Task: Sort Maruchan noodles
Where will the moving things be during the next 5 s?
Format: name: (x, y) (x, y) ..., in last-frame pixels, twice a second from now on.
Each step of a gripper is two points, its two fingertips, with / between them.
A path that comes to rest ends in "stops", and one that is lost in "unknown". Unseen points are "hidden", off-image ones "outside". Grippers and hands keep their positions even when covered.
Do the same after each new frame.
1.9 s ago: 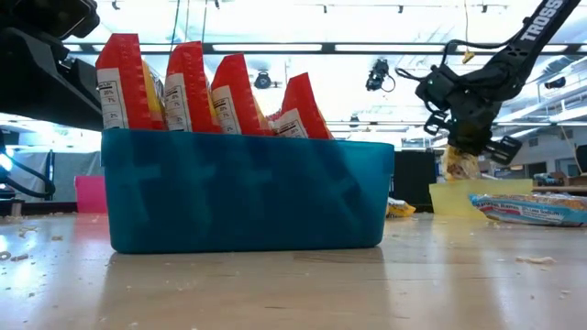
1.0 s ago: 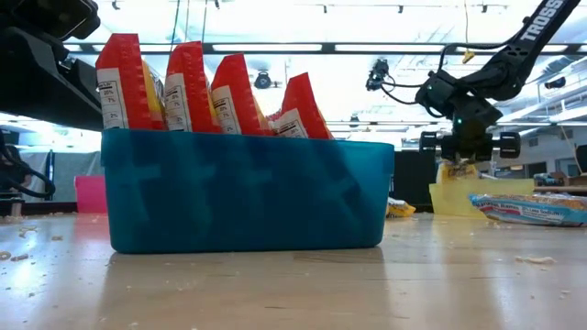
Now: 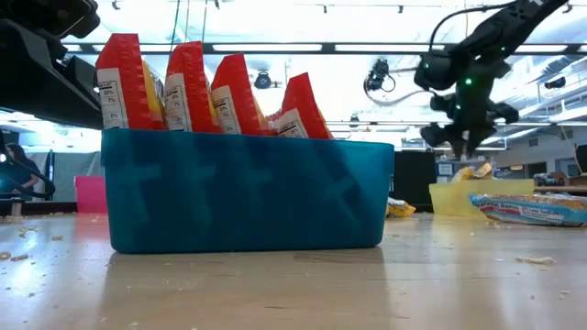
yellow Maruchan ramen packet: (469, 188) (468, 188) (463, 188) (457, 189) stops
yellow Maruchan ramen packet: (387, 208) (387, 208) (387, 208) (387, 208) (387, 208) (387, 208) (392, 203) (416, 177) (440, 150) (465, 144) (481, 167)
robot's left gripper: (112, 137)/(100, 133) (113, 133)/(101, 129) (114, 132)/(101, 128) (111, 136)/(98, 132) (121, 122)/(109, 118) (82, 161)/(67, 158) (82, 162)/(68, 159) (83, 161)/(68, 159) (88, 161)/(74, 158) (98, 147)/(85, 143) (100, 149)/(93, 146)
robot's right gripper: (457, 157)/(468, 154) (493, 171)/(501, 169) (449, 179)/(455, 179) (438, 176)/(444, 176) (405, 147)/(407, 148) (389, 180)/(389, 178) (401, 215)/(392, 199) (380, 188)/(380, 188) (405, 124)/(405, 124) (482, 124)/(482, 124) (496, 144)/(496, 144)

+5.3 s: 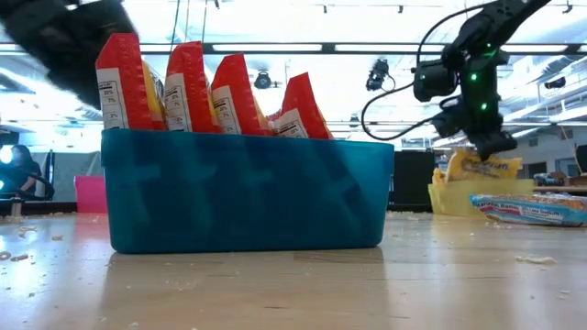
yellow Maruchan ramen packet: (456, 189) (435, 189) (426, 189) (418, 189) stops
yellow Maruchan ramen packet: (482, 180) (444, 188) (434, 188) (427, 188) stops
yellow Maruchan ramen packet: hidden hidden hidden hidden hidden hidden hidden (270, 103) (282, 42) (296, 1) (304, 12)
yellow plastic bin: (481, 199) (450, 198) (441, 198) (434, 198) stops
robot's left gripper: (140, 129)/(137, 126) (183, 130)/(183, 129) (205, 134)/(205, 133) (214, 134)/(214, 132) (243, 167)/(248, 162) (243, 206)/(260, 198) (260, 207)/(263, 206) (274, 143)/(274, 143) (265, 26)/(265, 26) outside outside
robot's right gripper: (485, 160)/(485, 160) (441, 171)/(441, 171) (424, 173)/(424, 172) (420, 160)/(421, 148) (399, 115)/(407, 112) (385, 113)/(391, 111) (365, 118)/(376, 127) (325, 99)/(345, 129) (308, 4)/(316, 56) outside/(316, 6) outside/(319, 0)

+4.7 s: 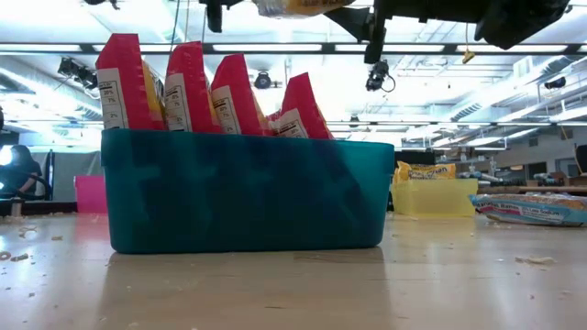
yellow Maruchan ramen packet: (301, 1) (306, 20) (350, 64) (418, 128) (441, 168) (432, 183) (430, 186) stops
robot's left gripper: outside outside (194, 62)/(193, 53) (171, 87)/(168, 77) (171, 87)/(167, 77) (171, 87)/(168, 77) (174, 85)/(172, 78) (173, 86)/(171, 78) (190, 123)/(196, 117) (215, 182)/(234, 177) (224, 214)/(245, 204)
robot's right gripper: outside/(317, 6) outside (344, 48)/(350, 50) (415, 134)/(413, 129) (433, 170)/(429, 167) (419, 186)/(413, 182) (419, 171)/(412, 165) (412, 156)/(408, 150) (417, 120)/(421, 118) (381, 66)/(384, 72) (398, 56)/(394, 62)

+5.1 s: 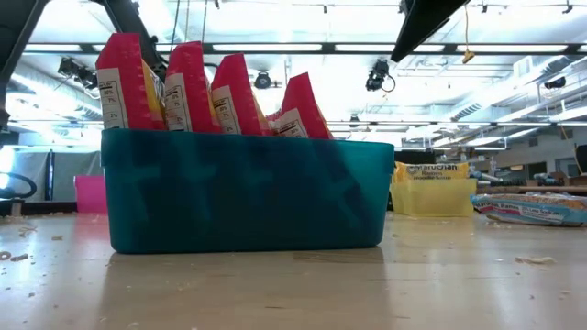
yellow Maruchan ramen packet: hidden hidden hidden hidden (254, 112) (255, 105) (256, 98) (346, 110) (419, 144) (438, 176) (446, 184)
robot's left gripper: (223, 218)/(244, 209) (231, 216)/(233, 216) (219, 185)/(219, 185) (216, 143)/(216, 143) (244, 101)/(244, 102) (260, 82)/(260, 83) (258, 71)/(258, 77) (198, 80)/(199, 80) (194, 79)/(188, 69) (200, 82)/(196, 72) (196, 86)/(192, 76)
robot's right gripper: (400, 53)/(395, 60) (386, 41)/(382, 47) (370, 45)/(371, 47) (304, 17)/(312, 38) (261, 81)/(280, 92) (254, 101)/(271, 112) (262, 104)/(268, 108) (354, 107)/(355, 104) (428, 135)/(426, 133) (452, 168)/(448, 167) (459, 178)/(451, 175)

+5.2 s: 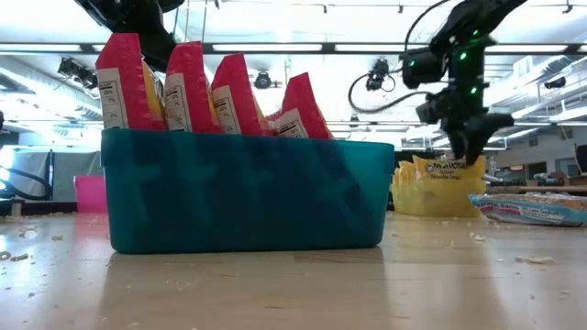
yellow Maruchan ramen packet: (418, 189) (418, 189) (438, 189) (456, 189) stops
yellow Maruchan ramen packet: (425, 188) (425, 188) (445, 188) (463, 188) stops
yellow Maruchan ramen packet: (435, 188) (435, 188) (454, 188) (471, 188) stops
yellow Maruchan ramen packet: (449, 184) (449, 184) (467, 184) (484, 183) stops
light blue ramen packet: (533, 209) (533, 209) (533, 209) (533, 209) (533, 209) (527, 209) (476, 210) (387, 209) (382, 209) hidden hidden
yellow plastic bin: (438, 198) (438, 198) (458, 198) (476, 199) stops
robot's left gripper: (195, 87)/(191, 77) (206, 65)/(202, 52) (203, 69)/(200, 54) (195, 61)/(189, 44) (183, 20)/outside outside (164, 21)/outside (165, 42)/(144, 17) (144, 56)/(113, 34) (136, 65)/(105, 48) (183, 77)/(168, 59)
robot's right gripper: (470, 167)/(459, 163) (388, 149)/(387, 144) (400, 196)/(396, 190) (420, 172)/(418, 169) (523, 149)/(517, 146) (571, 198)/(558, 189) (441, 193)/(439, 192) (420, 177)/(433, 183) (400, 175)/(425, 192) (393, 200)/(424, 223) (362, 198)/(366, 199)

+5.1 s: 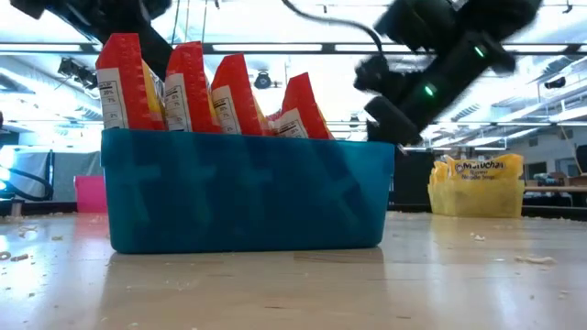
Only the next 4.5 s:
light blue ramen packet: hidden hidden hidden (271, 112) (251, 117) hidden hidden hidden hidden hidden
robot's left gripper: (193, 90)/(182, 71) (224, 105)/(218, 85) (255, 118)/(251, 100) (283, 132)/(280, 119) (258, 149)/(255, 146) (177, 118)/(169, 119) (151, 138)/(148, 141) (158, 171)/(156, 174) (200, 163)/(196, 162) (206, 179)/(204, 180)
robot's right gripper: (348, 176)/(349, 175) (308, 76)/(308, 76) (300, 87)/(300, 87) (287, 87)/(287, 87) (281, 67)/(282, 61) (297, 29)/(302, 24) (313, 48)/(316, 48) (323, 70)/(326, 68) (324, 75)/(327, 71) (323, 78)/(326, 73)

